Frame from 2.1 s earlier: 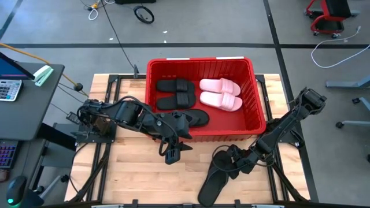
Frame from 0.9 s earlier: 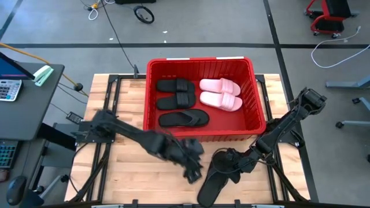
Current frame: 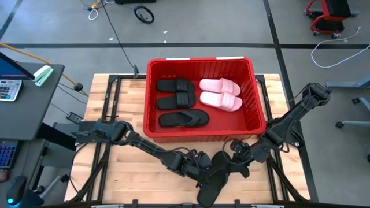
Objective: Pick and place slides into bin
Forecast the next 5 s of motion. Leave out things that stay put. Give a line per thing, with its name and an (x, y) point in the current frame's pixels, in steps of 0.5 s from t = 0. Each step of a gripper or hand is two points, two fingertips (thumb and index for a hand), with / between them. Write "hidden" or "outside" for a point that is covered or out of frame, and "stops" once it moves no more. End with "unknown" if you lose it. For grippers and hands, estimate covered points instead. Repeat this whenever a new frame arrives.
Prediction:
black flip-flop: (214, 179) (214, 179) (213, 177) (212, 183) (218, 185) (224, 167) (219, 140) (214, 125) (216, 121) (216, 114) (217, 117)
left gripper: (215, 172)/(209, 185) (214, 176)/(210, 183) (213, 178)/(211, 181) (214, 182)/(212, 184) (219, 182)/(217, 185) (225, 165)/(222, 168) (221, 141)/(218, 143) (217, 127)/(214, 128) (219, 122)/(216, 123) (220, 114)/(217, 116) (221, 117)/(219, 119)
right gripper: (220, 165)/(222, 168) (220, 165)/(222, 168) (220, 166)/(222, 168) (221, 168)/(223, 171) (239, 155)/(243, 161) (253, 144)/(258, 149) (254, 142)/(261, 147) (255, 141)/(262, 147) (258, 138)/(266, 144) stops

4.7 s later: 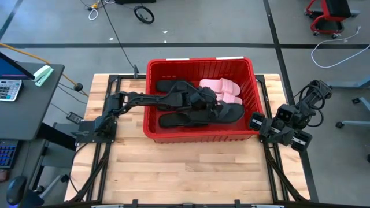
black flip-flop: (216, 113) (217, 120) (215, 121) stops
left gripper: (220, 114)/(217, 116) (223, 120)/(220, 121) (223, 120)/(220, 122) (223, 120)/(220, 122) (226, 118)/(220, 122) (233, 104)/(221, 117) (231, 105)/(220, 118) (236, 99)/(226, 114) (204, 96)/(199, 109) (172, 94)/(171, 105) (140, 91)/(144, 100)
right gripper: (260, 135)/(268, 140) (259, 137)/(267, 142) (259, 138)/(267, 143) (259, 139)/(267, 144) (259, 139)/(267, 144) (259, 139)/(267, 144) (259, 139)/(267, 144) (258, 142)/(267, 146) (255, 136)/(262, 141) (251, 130)/(256, 135) (247, 124)/(251, 130)

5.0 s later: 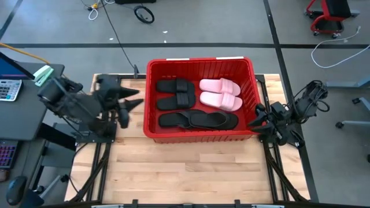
left gripper: (140, 91)/(144, 100) (137, 103)/(140, 111) (134, 114)/(136, 121) (140, 126)/(140, 133) (140, 125)/(139, 132) (140, 128)/(139, 135) (142, 133)/(141, 141) (143, 138)/(142, 145) (143, 138)/(142, 145) (143, 136)/(142, 143) (144, 131)/(143, 138)
right gripper: (247, 124)/(251, 130) (249, 120)/(252, 126) (250, 117)/(253, 122) (247, 124)/(249, 131) (245, 137)/(248, 143) (245, 142)/(250, 148) stops

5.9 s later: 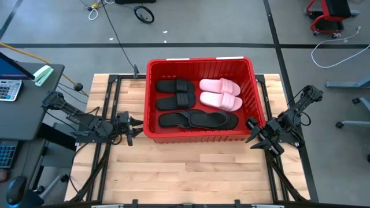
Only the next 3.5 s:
human hand: outside outside outside outside (4, 181)/(13, 181) (12, 184)/(26, 186) stops

